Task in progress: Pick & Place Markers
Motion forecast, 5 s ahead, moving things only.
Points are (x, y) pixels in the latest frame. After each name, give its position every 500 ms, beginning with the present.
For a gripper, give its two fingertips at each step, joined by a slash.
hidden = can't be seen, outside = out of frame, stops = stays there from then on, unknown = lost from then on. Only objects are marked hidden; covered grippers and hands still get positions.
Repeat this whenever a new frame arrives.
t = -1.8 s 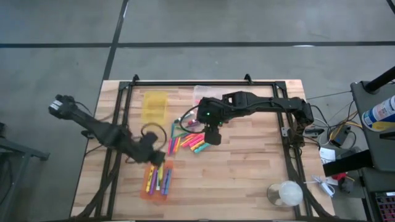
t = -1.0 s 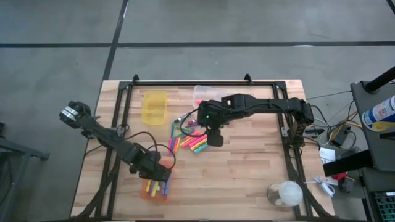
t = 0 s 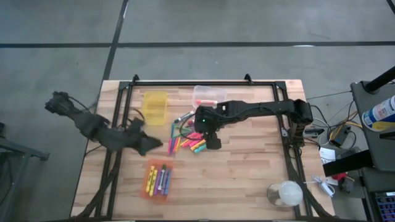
teal highlighter: (204, 146) (204, 146) (204, 146) (204, 146) (203, 146) (202, 145) (202, 146) (200, 145) (190, 140) (181, 135) (171, 129)
robot's left gripper: (160, 141)/(163, 144) (148, 121)/(144, 127) (147, 117)/(144, 123) (147, 117)/(144, 123) (147, 117)/(144, 122) (147, 116)/(144, 122) (148, 117)/(145, 122) (148, 117)/(146, 123) (153, 119)/(152, 128) (147, 108)/(148, 116) (147, 106)/(147, 115)
robot's right gripper: (202, 137)/(201, 130) (209, 142)/(208, 136) (211, 144)/(210, 139) (211, 145)/(210, 140) (211, 145)/(209, 141) (204, 144)/(202, 139) (206, 147)/(204, 143) (204, 148)/(204, 146) (194, 146)/(194, 144) (180, 138)/(180, 136) (176, 134)/(176, 131)

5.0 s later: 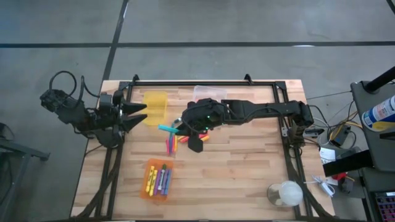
teal highlighter: (171, 129) (169, 129) (164, 121) (159, 115) (158, 117) (154, 122) (151, 150) (154, 186) (150, 183) (159, 178) (157, 178)
robot's left gripper: (147, 106)/(147, 115) (146, 106)/(147, 114) (148, 107)/(149, 115) (154, 108)/(156, 117) (157, 110)/(157, 113) (152, 113)/(152, 115) (154, 142)/(155, 143) (156, 177)/(158, 178) (151, 175)/(154, 176) (159, 167)/(164, 167) (168, 168)/(173, 168)
robot's right gripper: (176, 134)/(176, 131) (174, 134)/(174, 131) (165, 124)/(165, 121) (162, 121)/(162, 119) (161, 124)/(161, 120) (164, 137)/(164, 132) (193, 150)/(191, 143) (197, 142)/(194, 137) (197, 141)/(195, 136) (202, 139)/(200, 134) (204, 137)/(202, 133)

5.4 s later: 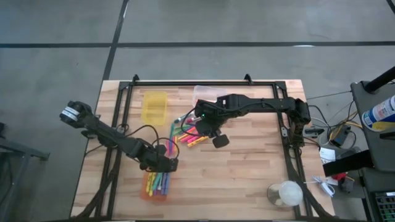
teal highlighter: (158, 178) (155, 178) (154, 178) (154, 178) (154, 178) (154, 179) (154, 179) stops
green-capped marker: (161, 177) (160, 178) (160, 178) (160, 178) (160, 178) (160, 177) (160, 177) (163, 178) (161, 173) (162, 148) (162, 123)
robot's left gripper: (166, 172)/(171, 172) (168, 173)/(173, 172) (159, 172)/(165, 172) (158, 168)/(164, 168) (159, 166)/(164, 166) (158, 167)/(164, 167) (162, 167)/(164, 168) (166, 169)/(168, 169) (164, 162)/(166, 162) (166, 132)/(168, 132) (159, 110)/(161, 110)
robot's right gripper: (204, 137)/(203, 134) (205, 137)/(203, 134) (205, 137)/(203, 134) (204, 137)/(203, 134) (204, 137)/(203, 134) (204, 136)/(202, 134) (203, 136)/(202, 134) (203, 136)/(201, 134) (202, 134)/(201, 131) (195, 123)/(194, 121) (187, 121)/(185, 117)

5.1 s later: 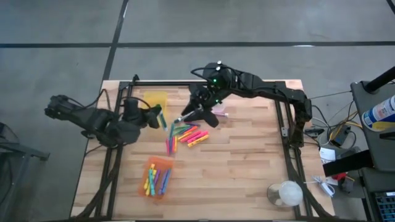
green-capped marker: (162, 118) (163, 109) (165, 109) (166, 108) (171, 105) (197, 89) (209, 91) (211, 95) hidden hidden hidden
robot's left gripper: (159, 107)/(161, 107) (160, 98)/(161, 99) (162, 99)/(164, 100) (162, 99)/(163, 100) (152, 92)/(156, 96) (146, 92)/(147, 96) (145, 90)/(147, 94) (147, 91)/(149, 95) (149, 96)/(152, 100) stops
robot's right gripper: (184, 122)/(182, 116) (170, 118)/(168, 111) (165, 116)/(164, 110) (164, 114)/(164, 112) (168, 111)/(168, 110) (199, 91)/(200, 89) (213, 96)/(213, 95) (211, 98)/(213, 93) (209, 113)/(211, 108) (202, 121)/(204, 115) (202, 130)/(204, 123)

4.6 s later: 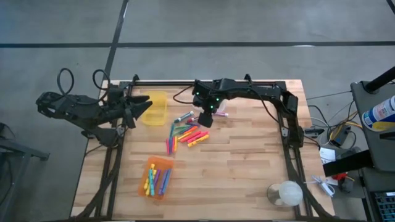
pink-capped marker: (217, 113) (217, 113) hidden hidden hidden (217, 113) (217, 113) (218, 114) (218, 125) (223, 106) (213, 88)
robot's right gripper: (201, 122)/(204, 116) (204, 132)/(206, 125) (216, 128)/(218, 121) (221, 124)/(223, 119) (225, 122)/(226, 117) (224, 120)/(227, 112) (220, 120)/(223, 113) (222, 120)/(223, 118) (223, 131)/(224, 129) (221, 117)/(221, 115) (215, 90)/(215, 88)

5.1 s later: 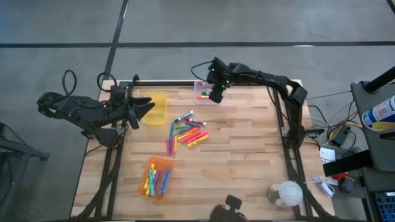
robot's left gripper: (152, 99)/(155, 103) (152, 99)/(155, 103) (154, 103)/(157, 107) (155, 103)/(158, 107) (154, 104)/(157, 108) (154, 104)/(157, 108) (155, 107)/(157, 112) stops
robot's right gripper: (213, 91)/(214, 89) (211, 94)/(213, 91) (208, 92)/(211, 86) (201, 101)/(203, 94) (200, 117)/(201, 109) (192, 124)/(194, 117) (193, 128)/(194, 121) (192, 133)/(194, 125) stops

